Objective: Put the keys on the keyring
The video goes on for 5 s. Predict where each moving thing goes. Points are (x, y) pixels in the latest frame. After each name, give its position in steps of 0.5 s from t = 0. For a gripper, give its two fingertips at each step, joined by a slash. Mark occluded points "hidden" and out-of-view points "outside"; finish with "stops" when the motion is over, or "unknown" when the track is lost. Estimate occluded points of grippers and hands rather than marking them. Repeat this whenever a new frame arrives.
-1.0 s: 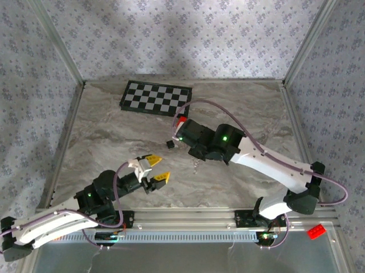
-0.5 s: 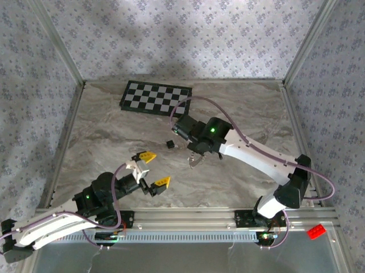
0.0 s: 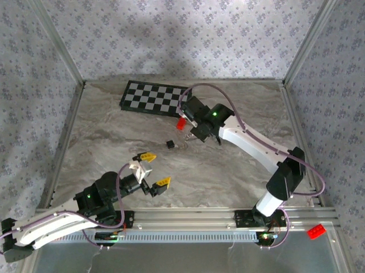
large metal keyring disc: (197, 135) (199, 128) (199, 124) (194, 135) (196, 149) (198, 154) stops
robot's left gripper: (156, 157)/(170, 176) (155, 156)/(169, 175) (154, 156)/(168, 175) (153, 156)/(168, 175) (152, 155)/(167, 174) (150, 155)/(165, 173) (151, 155)/(165, 173) (150, 153)/(166, 170) (133, 146)/(155, 155) (109, 146)/(133, 147) (93, 149)/(116, 144)
robot's right gripper: (205, 127)/(205, 127) (204, 116)/(204, 116) (202, 118)/(203, 118) (201, 137)/(201, 137) (201, 160)/(202, 160) (204, 174)/(204, 174) (199, 178)/(200, 178) (199, 180)/(207, 176) (216, 163)/(236, 157) (238, 147)/(261, 148) (248, 146)/(270, 149)

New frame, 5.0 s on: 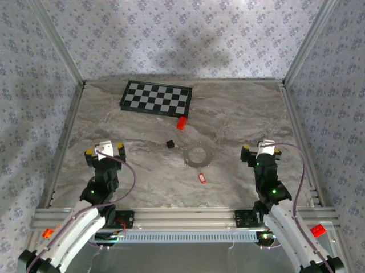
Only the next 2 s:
robot's left gripper: (93, 149)/(116, 144) (91, 151)/(112, 145) (96, 138)/(117, 134) (97, 135)/(117, 131) (97, 134)/(117, 130)
robot's right gripper: (248, 146)/(270, 149) (247, 147)/(268, 149) (251, 142)/(271, 146) (252, 134)/(272, 139) (250, 131)/(270, 135)

